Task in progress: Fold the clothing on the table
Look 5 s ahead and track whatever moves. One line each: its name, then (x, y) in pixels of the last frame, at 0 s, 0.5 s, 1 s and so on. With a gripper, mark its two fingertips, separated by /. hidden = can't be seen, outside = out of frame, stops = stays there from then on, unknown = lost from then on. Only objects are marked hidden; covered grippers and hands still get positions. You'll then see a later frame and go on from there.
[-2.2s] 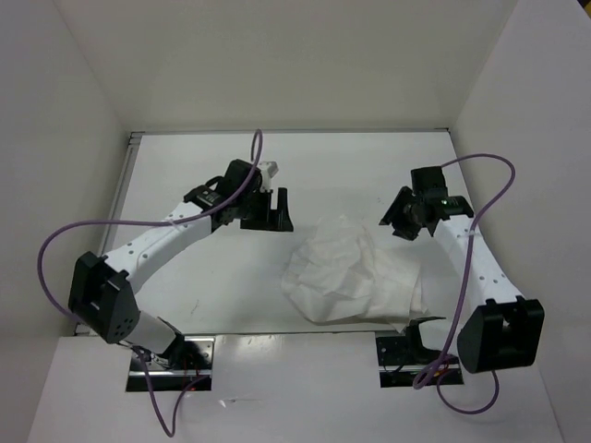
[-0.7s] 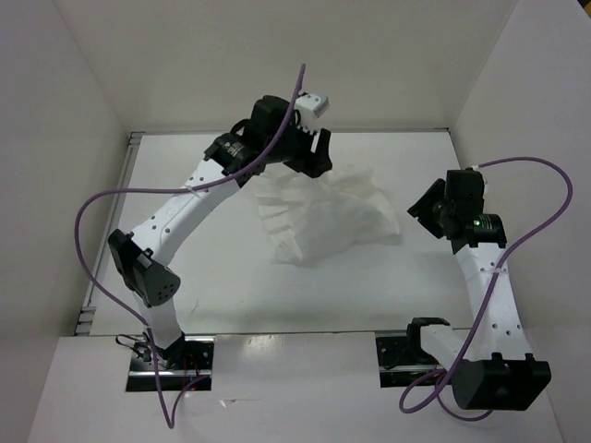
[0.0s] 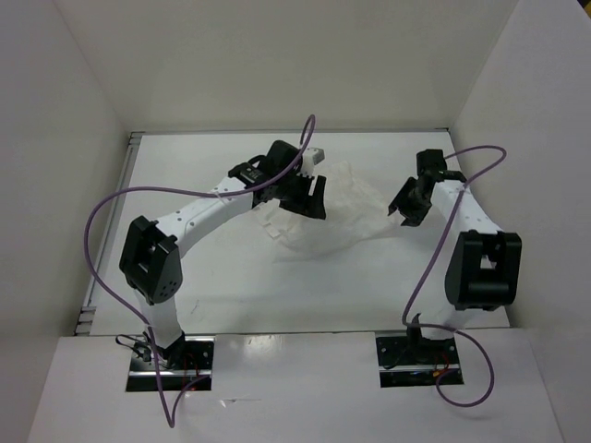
white pleated skirt: (323, 212) (323, 212) (323, 212) (339, 203) (324, 245) (316, 267) (311, 252) (304, 231) (300, 222) (300, 222) (296, 200)
robot's left gripper: (306, 211)/(325, 216) (299, 219)/(318, 224) (294, 212)/(313, 216) (249, 176)/(268, 173) (258, 192)/(276, 189) (259, 245)/(277, 244) (278, 244)/(278, 244) (264, 203)/(264, 203) (256, 202)/(270, 197) (246, 201)/(260, 196) (234, 202)/(247, 195)
robot's right gripper: (391, 215)/(402, 223) (394, 212)/(404, 221) (387, 216)/(387, 216) (310, 193)/(310, 193) (350, 263)/(360, 265) (352, 260)/(362, 265) (341, 249)/(351, 253) (352, 208)/(361, 212) (344, 258)/(354, 260) (345, 276)/(354, 278) (326, 204)/(326, 204)

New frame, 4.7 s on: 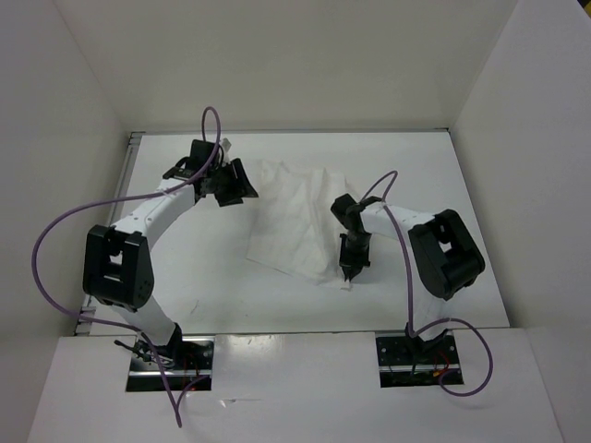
white pleated skirt: (300, 222) (294, 187) (276, 154) (298, 208) (308, 233) (305, 230) (308, 228) (311, 226) stops
robot's left gripper: (243, 200)/(256, 195) (224, 202)/(236, 193) (216, 203)/(228, 193) (222, 220)/(234, 211) (278, 225)/(289, 220) (263, 221)/(274, 216) (253, 195)/(272, 188) (248, 272)/(261, 268) (268, 274)/(275, 273) (276, 273)/(276, 273) (275, 272)/(275, 272)
robot's right gripper: (348, 279)/(348, 279) (294, 163)/(294, 163) (309, 120)/(309, 120) (378, 267)/(385, 272) (382, 236)/(390, 240) (380, 233)/(388, 237) (376, 237)/(384, 240) (375, 241)/(383, 244) (375, 243)/(383, 246) (374, 251)/(384, 254) (374, 256)/(375, 256)

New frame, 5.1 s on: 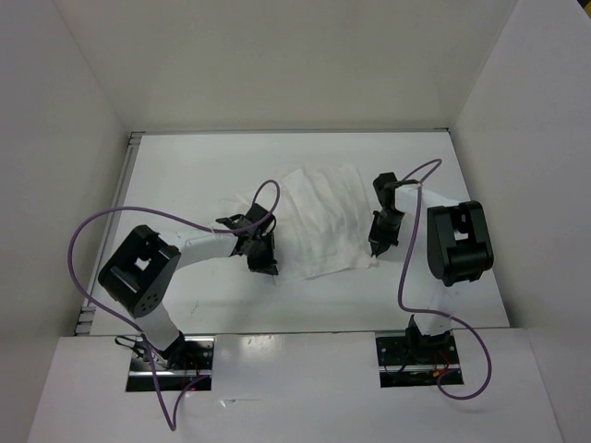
white pleated skirt: (314, 222) (307, 174) (308, 224) (312, 250) (317, 267) (317, 220) (312, 192) (308, 198) (305, 199) (302, 199) (299, 199)
robot's left gripper: (275, 272)/(275, 272) (257, 142)/(257, 142) (255, 235)/(255, 235) (235, 271)/(235, 271) (262, 213)/(262, 213) (260, 157)/(260, 157) (262, 191)/(262, 191) (260, 191)/(260, 191) (238, 203)/(251, 196) (215, 139)/(240, 132) (228, 169)/(251, 170)
robot's right gripper: (374, 256)/(374, 256) (379, 150)/(379, 150) (370, 225)/(370, 225) (378, 275)/(378, 275) (351, 214)/(351, 214) (355, 172)/(355, 172) (363, 172)/(363, 172) (359, 219)/(359, 219) (361, 225)/(365, 227) (348, 190)/(354, 193) (335, 214)/(340, 217)

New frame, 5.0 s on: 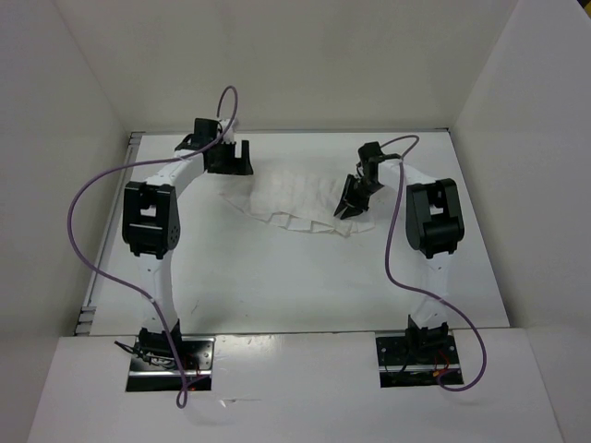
white pleated skirt: (299, 199) (304, 200) (309, 201) (312, 209) (314, 228) (316, 234) (319, 232) (322, 231) (322, 230) (321, 230) (319, 238)
robot's left gripper: (229, 170)/(251, 172) (234, 182)/(253, 184) (251, 186)/(267, 189) (271, 214)/(271, 214) (271, 234)/(271, 234) (269, 231)/(269, 231) (271, 227)/(271, 227) (308, 229)/(308, 229) (290, 220)/(290, 220) (288, 216)/(288, 216) (312, 218)/(312, 218)
robot's right gripper: (335, 215)/(340, 217) (333, 216)/(338, 219) (331, 215)/(336, 218) (337, 217)/(342, 219) (335, 215)/(335, 215) (307, 213)/(307, 213) (299, 215)/(299, 215) (287, 218)/(287, 218) (347, 184)/(350, 186) (360, 222)/(362, 223) (340, 235)/(341, 236)

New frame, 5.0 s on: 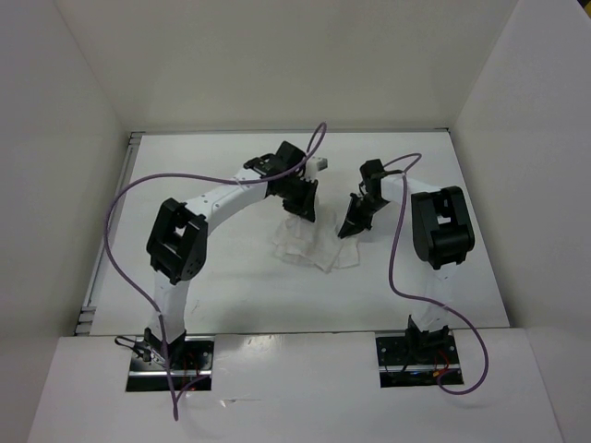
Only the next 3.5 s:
robot's left gripper: (313, 220)/(313, 220) (319, 234)/(334, 239) (361, 201)/(373, 203) (291, 205)/(291, 205) (271, 214)/(271, 214) (263, 211)/(263, 211) (243, 225)/(265, 222) (243, 238)/(265, 232)
robot's right gripper: (340, 235)/(341, 236) (338, 233)/(339, 234) (366, 217)/(367, 218) (323, 183)/(332, 187) (309, 218)/(310, 218) (387, 223)/(389, 223) (383, 231)/(391, 237) (384, 237)/(392, 246)

